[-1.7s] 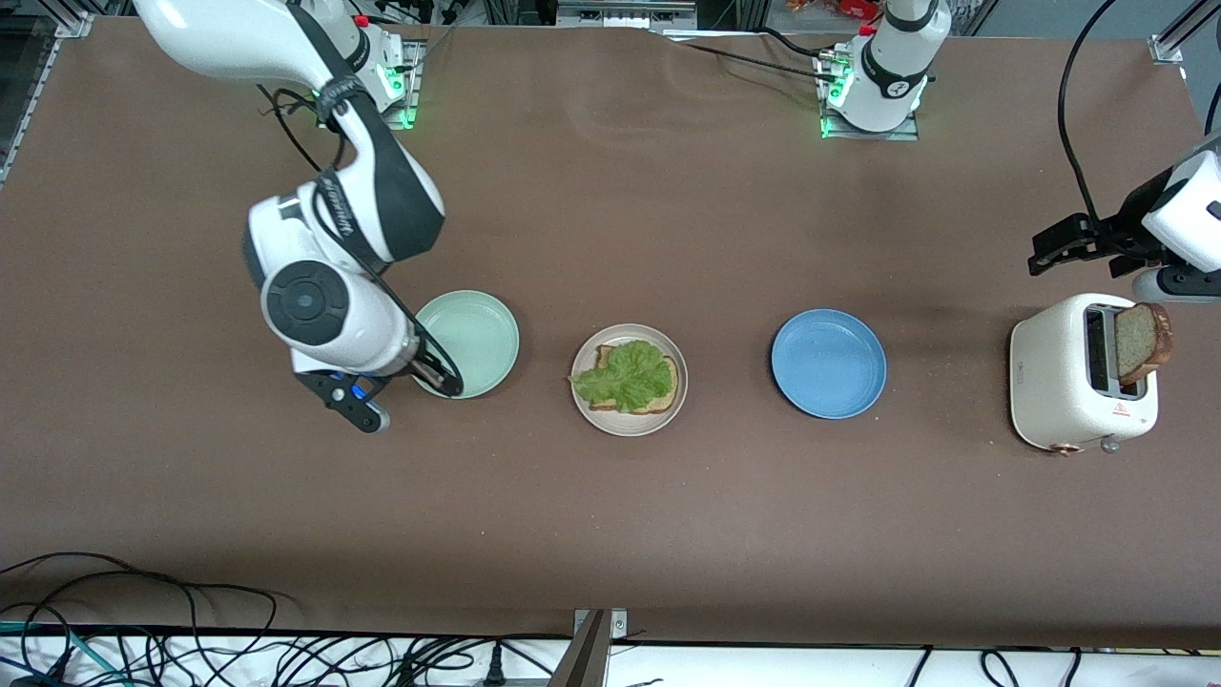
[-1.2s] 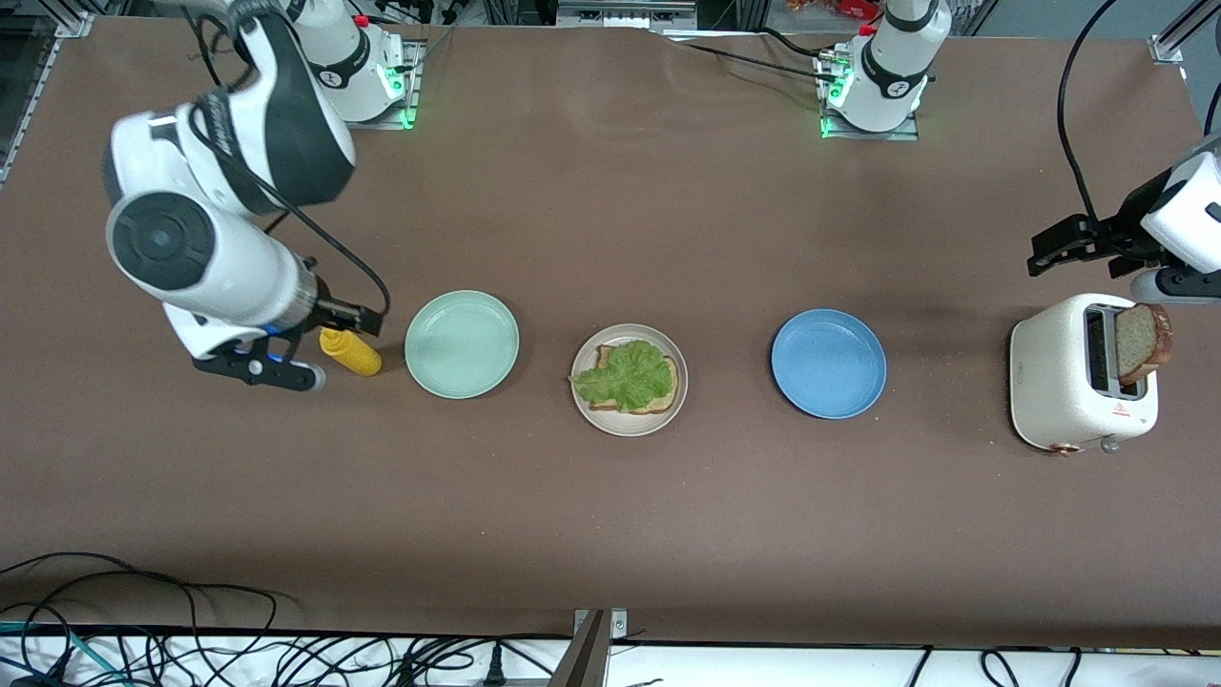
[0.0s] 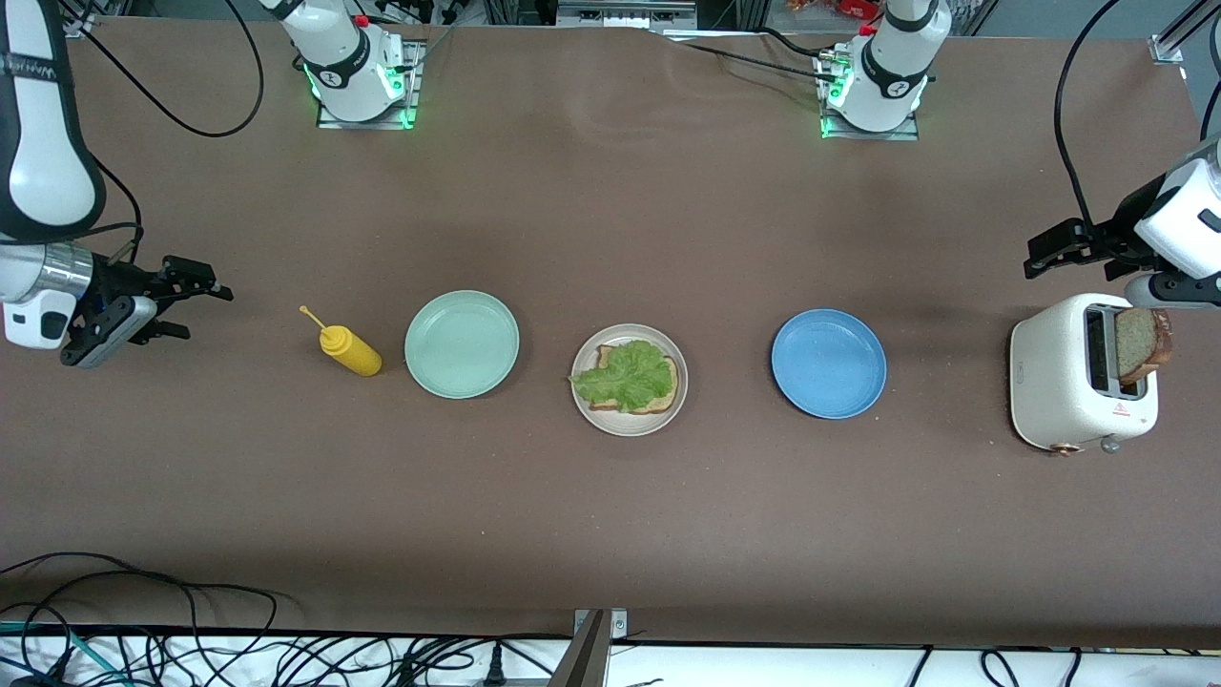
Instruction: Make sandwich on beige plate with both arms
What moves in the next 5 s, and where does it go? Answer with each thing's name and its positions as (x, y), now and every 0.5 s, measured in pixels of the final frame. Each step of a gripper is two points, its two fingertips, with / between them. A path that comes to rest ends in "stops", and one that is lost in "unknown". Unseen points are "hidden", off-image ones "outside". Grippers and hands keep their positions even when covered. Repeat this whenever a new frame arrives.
yellow mustard bottle: (347, 347) (347, 347) (347, 347) (347, 347) (347, 347) (348, 350) (348, 361) (357, 386) (390, 397) (427, 382) (453, 358)
robot's right gripper: (188, 331)/(228, 296) (230, 368)/(252, 322) (293, 382)/(303, 332) (320, 379)/(327, 328) (343, 383)/(350, 332) (369, 374)/(373, 340) (376, 366)/(377, 354) (387, 400)/(389, 391) (391, 398)/(394, 390) (419, 378)/(424, 369) (453, 362)/(458, 354)

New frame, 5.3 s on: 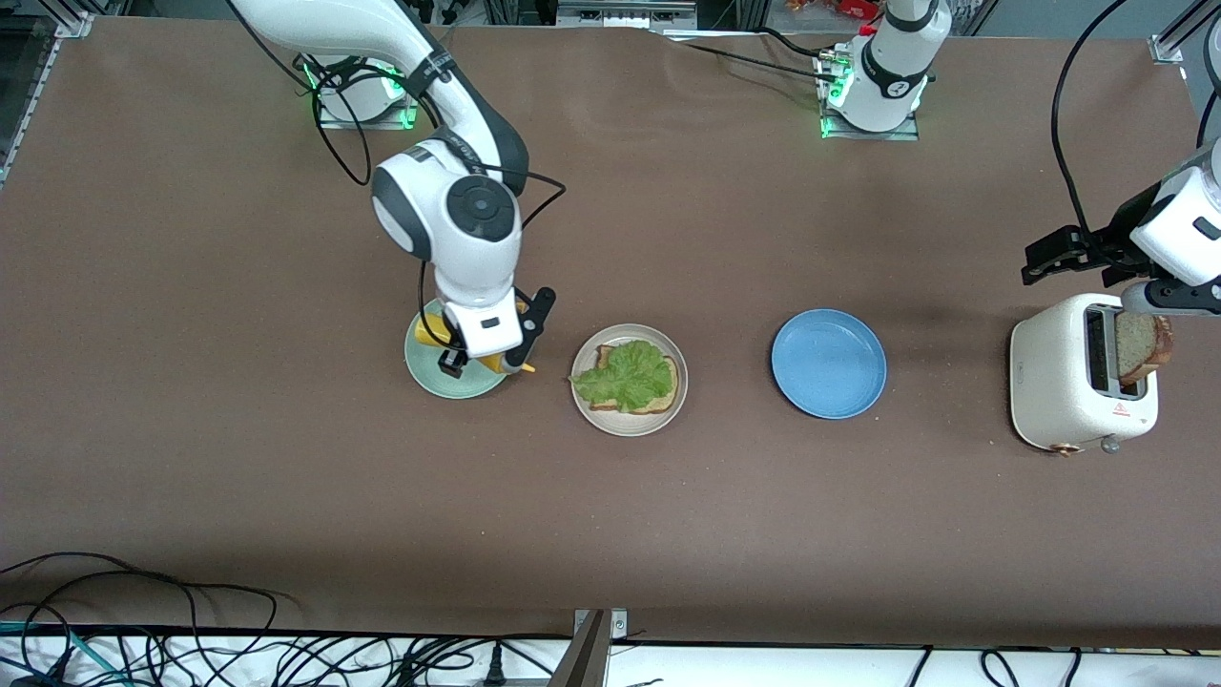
yellow mustard bottle: (467, 343) (492, 340) (498, 340) (444, 342) (381, 355) (353, 380) (345, 393) (353, 379) (354, 355) (356, 343) (356, 340)
robot's left gripper: (1027, 276)/(1101, 279) (1027, 277)/(1101, 279) (1027, 277)/(1100, 279) (1027, 277)/(1101, 279) (1028, 280)/(1102, 282) (1049, 291)/(1127, 292) (1114, 330)/(1193, 335) (1142, 344)/(1218, 354) (1135, 348)/(1206, 358) (1128, 348)/(1177, 355) (1141, 353)/(1151, 355)
robot's right gripper: (463, 360)/(468, 352) (482, 358)/(484, 350) (487, 359)/(488, 351) (446, 361)/(450, 353) (381, 368)/(387, 359) (341, 379)/(345, 370) (361, 387)/(364, 378) (382, 382)/(383, 372) (382, 359)/(382, 350) (381, 349)/(382, 341) (383, 348)/(384, 341)

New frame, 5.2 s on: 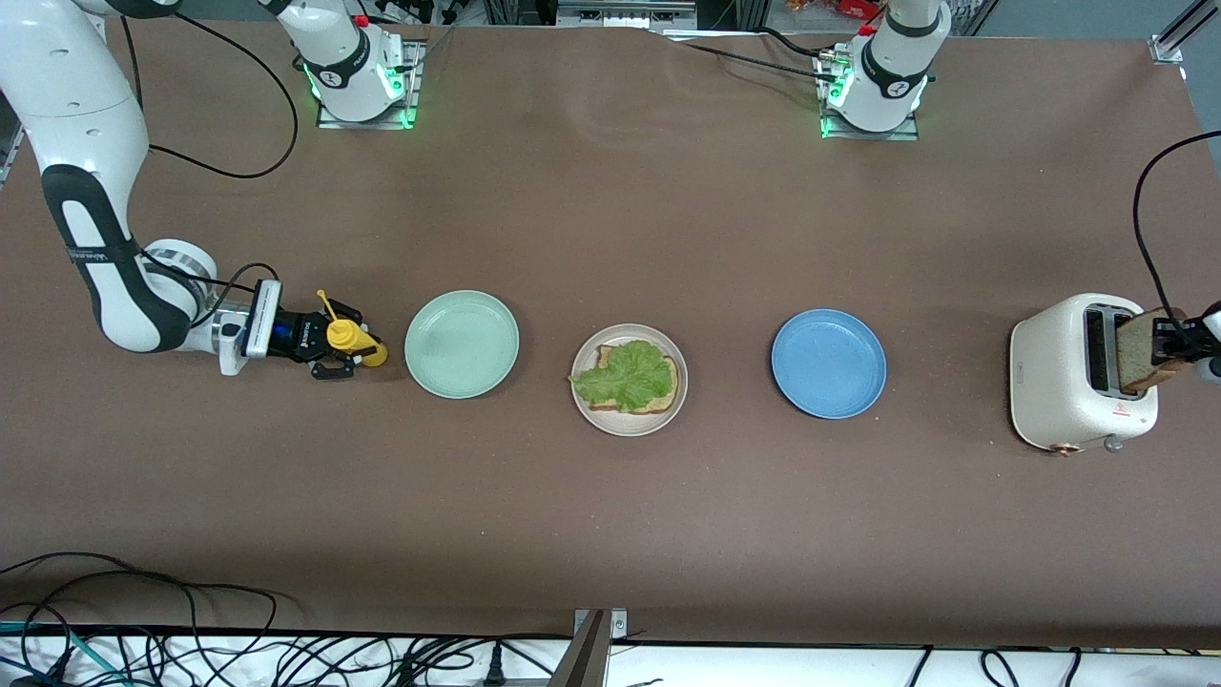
toasted bread slice: (1148, 351) (1190, 351) (1007, 323) (796, 296) (688, 296) (641, 323) (615, 344) (612, 351) (620, 357) (622, 374) (623, 372)
robot's left gripper: (1157, 358)/(1167, 360) (1210, 348)/(1218, 350) (1024, 328)/(1029, 331) (807, 306)/(812, 309) (693, 308)/(697, 310) (642, 335)/(647, 335) (620, 356)/(624, 356) (621, 361)/(626, 361) (631, 368)/(635, 368) (639, 388)/(643, 387) (634, 388)/(648, 387)
robot's right gripper: (381, 349)/(383, 339) (360, 367)/(369, 319) (318, 362)/(326, 314) (261, 373)/(265, 318) (230, 384)/(236, 328) (200, 362)/(223, 307) (173, 335)/(219, 287) (166, 291)/(233, 273) (110, 247)/(182, 245) (115, 248)/(185, 251) (108, 247)/(177, 255)

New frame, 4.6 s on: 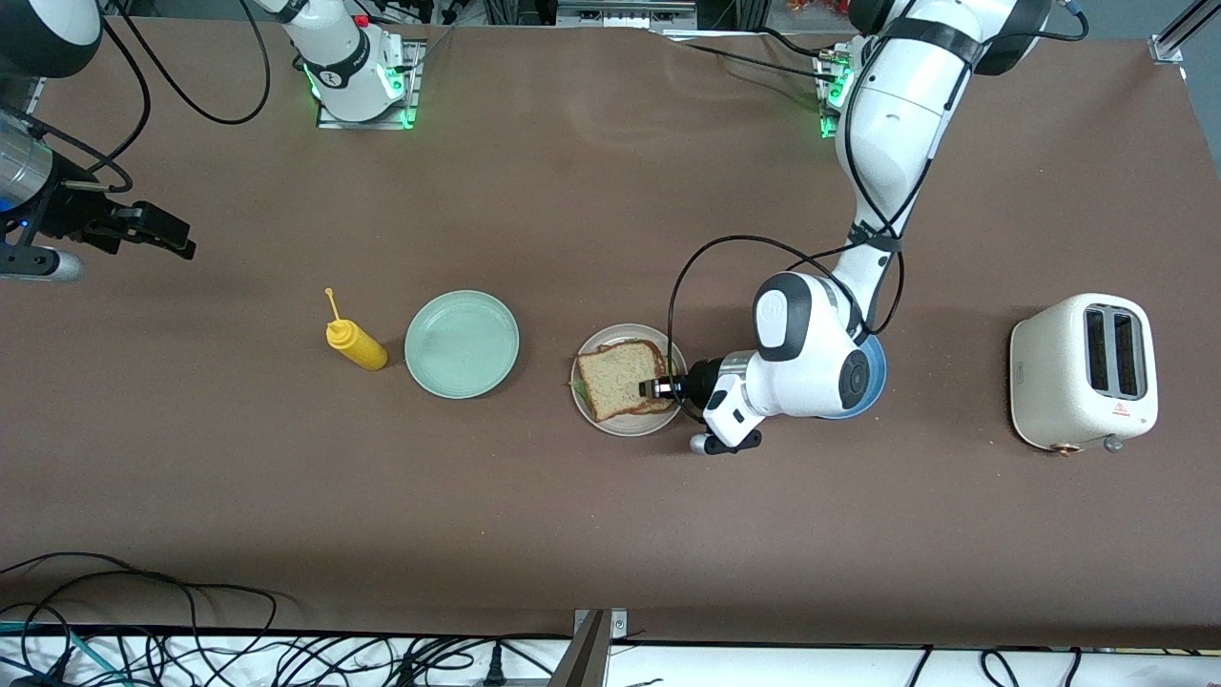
robot's left gripper: (639, 388)/(643, 388) (632, 388)/(652, 387) (628, 390)/(666, 387) (667, 416)/(707, 412) (749, 421)/(796, 421) (861, 402)/(918, 404) (954, 367)/(1023, 368) (999, 323)/(1074, 323) (1020, 281)/(1096, 282) (1014, 255)/(1092, 262) (1028, 243)/(1107, 250)

